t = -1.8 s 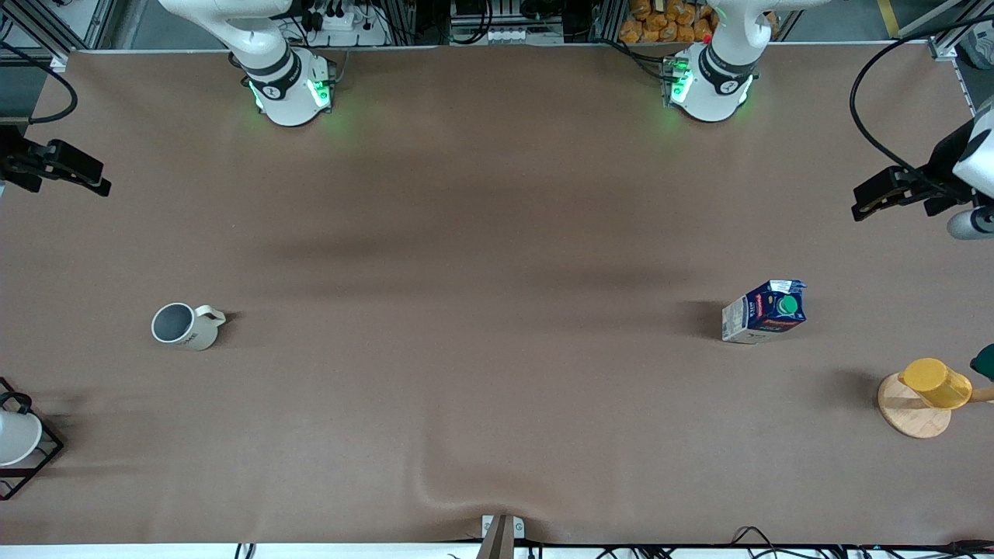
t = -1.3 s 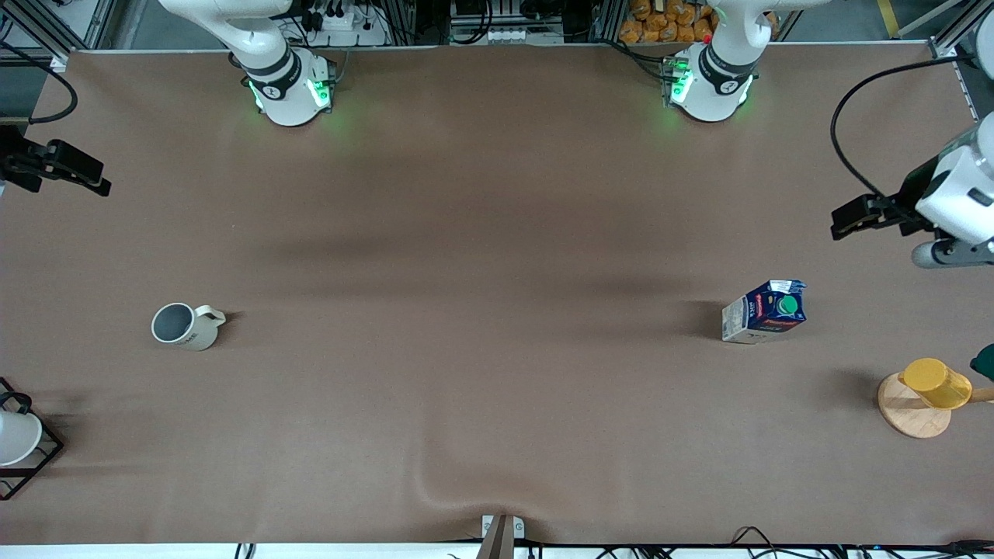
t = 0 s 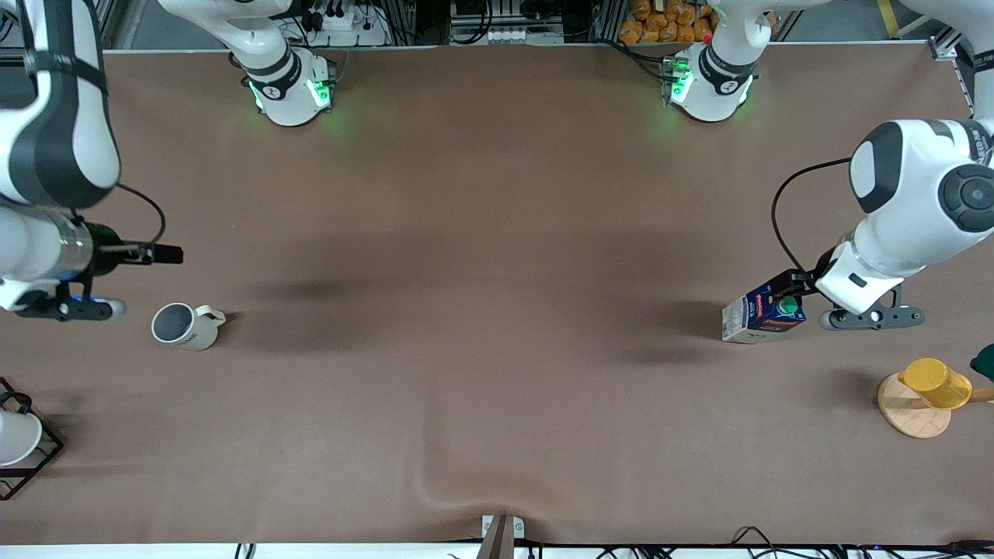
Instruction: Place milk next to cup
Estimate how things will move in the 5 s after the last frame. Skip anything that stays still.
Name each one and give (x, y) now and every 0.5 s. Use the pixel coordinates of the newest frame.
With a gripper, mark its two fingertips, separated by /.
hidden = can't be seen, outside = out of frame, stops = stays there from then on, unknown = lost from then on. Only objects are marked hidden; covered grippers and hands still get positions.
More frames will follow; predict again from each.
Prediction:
grey-white cup with handle: (186, 326) (186, 326) (186, 326) (186, 326) (186, 326) (186, 326) (184, 326) (181, 330) (191, 343) (256, 347) (378, 335)
blue and white milk carton: (764, 312) (764, 312) (764, 312) (764, 312) (764, 312) (765, 313) (766, 314) (765, 313) (771, 299) (773, 288) (773, 286)
robot's left gripper: (778, 298)/(830, 296) (768, 303)/(818, 303) (764, 304)/(814, 305) (764, 306)/(808, 307) (768, 308)/(801, 309) (771, 310)/(800, 311) (773, 311)/(795, 312) (772, 310)/(796, 311) (781, 293)/(807, 295) (786, 280)/(813, 282) (785, 277)/(813, 279)
robot's right gripper: (127, 254)/(180, 257) (142, 295)/(191, 299) (151, 315)/(197, 320) (162, 329)/(205, 338) (166, 327)/(208, 336) (176, 328)/(213, 337) (198, 331)/(203, 332) (197, 334)/(200, 334) (207, 346)/(210, 346) (274, 339)/(277, 339) (389, 316)/(391, 315)

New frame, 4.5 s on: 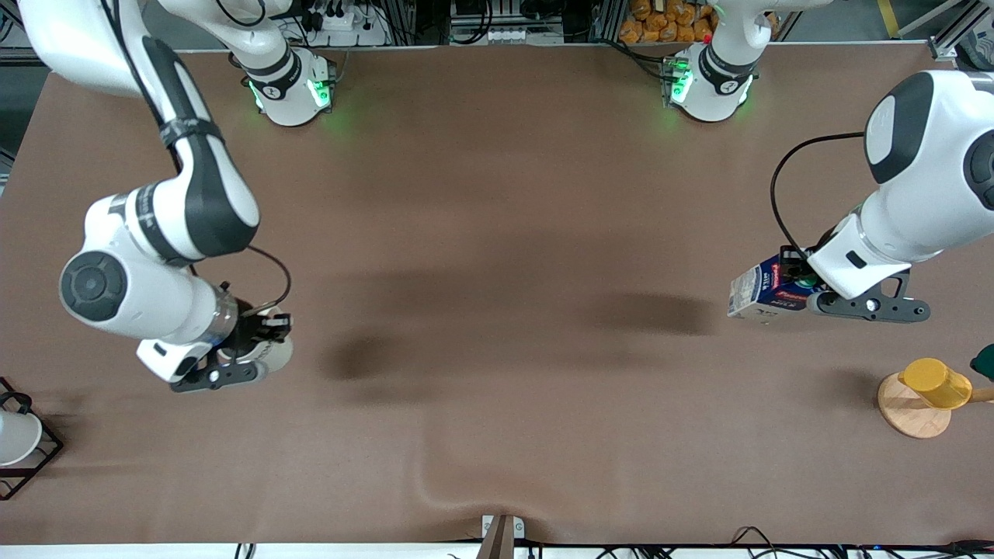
grey-white cup with handle: (261, 348) (389, 334) (469, 328) (492, 335) (497, 331) (499, 328) stops
blue and white milk carton: (773, 287) (773, 286) (775, 284) (761, 280) (764, 279) (745, 277) (724, 274) (684, 268) (610, 257) (549, 248) (527, 253)
robot's left gripper: (786, 279)/(813, 281) (786, 277)/(813, 279) (788, 276)/(816, 279) (774, 273)/(801, 274) (776, 273)/(803, 274) (778, 273)/(805, 274) (769, 272)/(795, 272) (687, 257)/(713, 257) (605, 248)/(630, 248) (539, 235)/(562, 235) (517, 241)/(539, 242)
robot's right gripper: (279, 337)/(282, 336) (397, 316)/(400, 315) (474, 309)/(476, 306) (490, 318)/(490, 315) (497, 313)/(496, 311) (502, 310)/(499, 299) (506, 324)/(496, 288) (484, 324)/(481, 280) (327, 381)/(351, 330) (185, 379)/(229, 332) (122, 332)/(177, 298)

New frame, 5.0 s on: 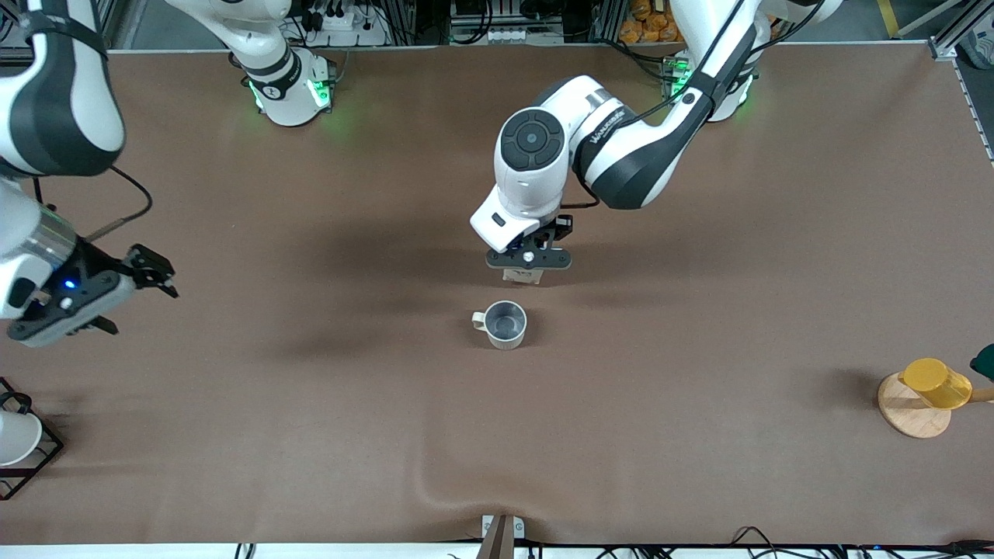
blue and white milk carton: (525, 253) (520, 262) (515, 270) (511, 275) stops
robot's left gripper: (515, 241)/(538, 242) (508, 257)/(530, 257) (506, 264)/(528, 264) (502, 269)/(524, 268) (496, 269)/(524, 268) (486, 265)/(534, 264) (579, 278)/(635, 266) (754, 277)/(817, 263) (792, 245)/(856, 235) (823, 223)/(889, 215) (815, 210)/(883, 207)
robot's right gripper: (118, 328)/(173, 294) (110, 258)/(170, 240) (110, 216)/(169, 216) (82, 200)/(140, 208) (82, 198)/(140, 206) (81, 198)/(139, 206) (63, 187)/(121, 198) (63, 183)/(122, 194) (65, 189)/(123, 199) (61, 189)/(118, 200) (51, 188)/(108, 201)

